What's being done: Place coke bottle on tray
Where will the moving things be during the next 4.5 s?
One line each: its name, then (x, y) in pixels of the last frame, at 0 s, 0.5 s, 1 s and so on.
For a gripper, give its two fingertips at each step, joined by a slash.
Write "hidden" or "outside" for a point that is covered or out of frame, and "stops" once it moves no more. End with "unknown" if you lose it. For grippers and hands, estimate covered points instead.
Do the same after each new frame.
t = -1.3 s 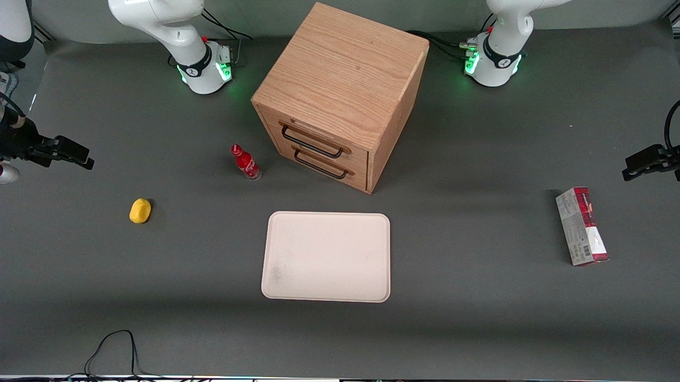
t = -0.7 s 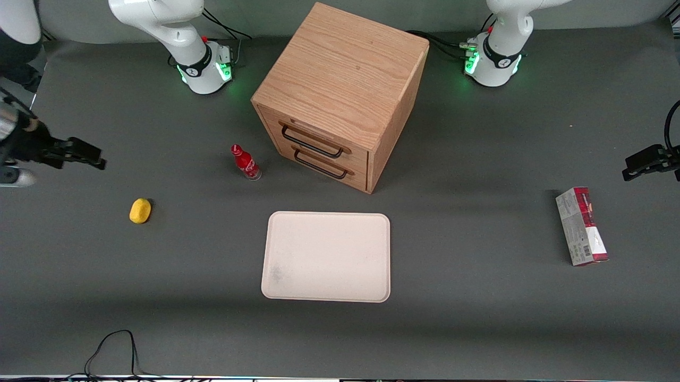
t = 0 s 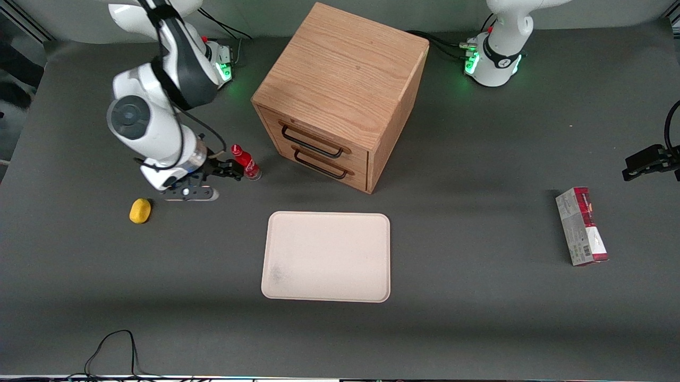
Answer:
red coke bottle: (246, 162) (246, 162) (246, 162) (246, 162) (246, 164) (240, 169) (232, 181) (259, 245) (270, 275) (274, 276)
gripper: (206, 178)/(238, 178) (215, 163)/(244, 163) (218, 154)/(247, 154) (227, 150)/(251, 150) (233, 153)/(243, 154) (228, 153)/(239, 154) (213, 165)/(226, 165) (242, 234)/(255, 234) (256, 267)/(268, 266) (254, 267)/(274, 266)

